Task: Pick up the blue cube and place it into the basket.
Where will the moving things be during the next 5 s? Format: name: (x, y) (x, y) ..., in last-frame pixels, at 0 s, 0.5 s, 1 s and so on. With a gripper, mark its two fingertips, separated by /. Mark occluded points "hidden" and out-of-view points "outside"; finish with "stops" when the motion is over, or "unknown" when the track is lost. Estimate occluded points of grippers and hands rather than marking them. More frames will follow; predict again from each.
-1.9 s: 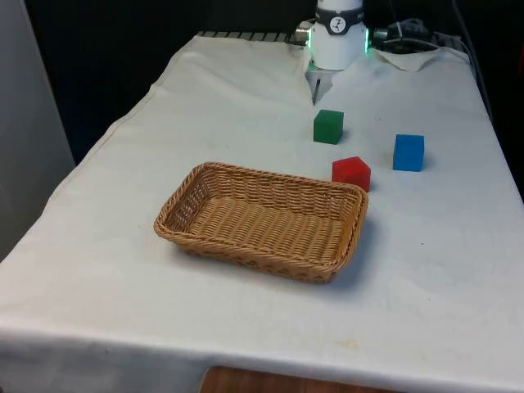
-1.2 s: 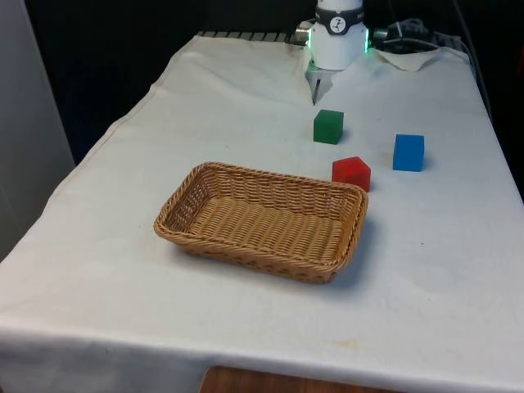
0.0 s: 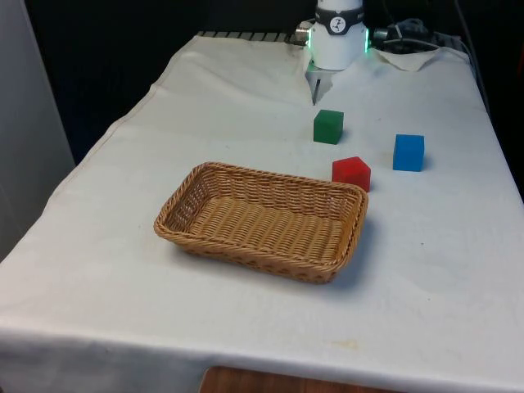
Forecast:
black two-finger gripper: outside outside (384, 33)/(446, 33) (390, 53)/(450, 54) (387, 70)/(446, 71) (385, 88)/(443, 89) (384, 106)/(441, 106) (386, 125)/(441, 124) (385, 140)/(439, 139) (380, 149)/(433, 149) (377, 157)/(427, 157)

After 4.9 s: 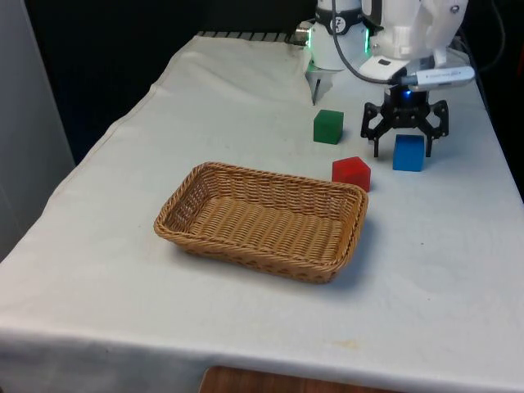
blue cube: (409, 152) (404, 152) (402, 141) (398, 121) (394, 100) (393, 79) (393, 56) (390, 49) (379, 54) (359, 63) (337, 74)
black two-finger gripper: (376, 156)/(428, 156) (383, 160)/(422, 160) (385, 150)/(419, 150) (380, 130)/(415, 131) (376, 110)/(412, 111) (373, 88)/(410, 90) (373, 65)/(410, 67) (369, 59)/(407, 61) (359, 65)/(397, 67) (338, 74)/(378, 77) (316, 85)/(357, 88)

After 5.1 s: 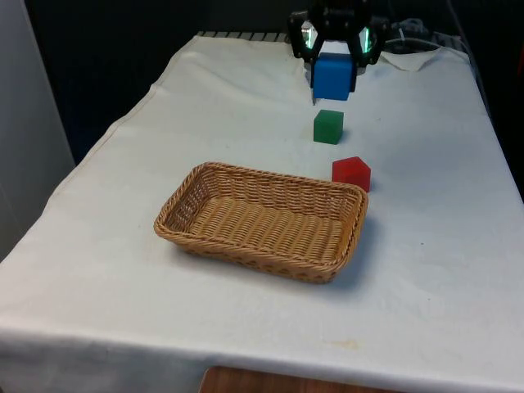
blue cube: (332, 77) (309, 93) (282, 112) (271, 123) (268, 151) (262, 181) (258, 205) (257, 218) stops
black two-finger gripper: (312, 88)/(353, 91) (289, 103)/(330, 108) (262, 120)/(304, 128) (251, 130)/(292, 139) (249, 157)/(289, 166) (244, 186)/(282, 195) (241, 209)/(278, 219) (237, 218)/(278, 230) (229, 210)/(280, 225) (224, 192)/(283, 208) (224, 165)/(286, 180)

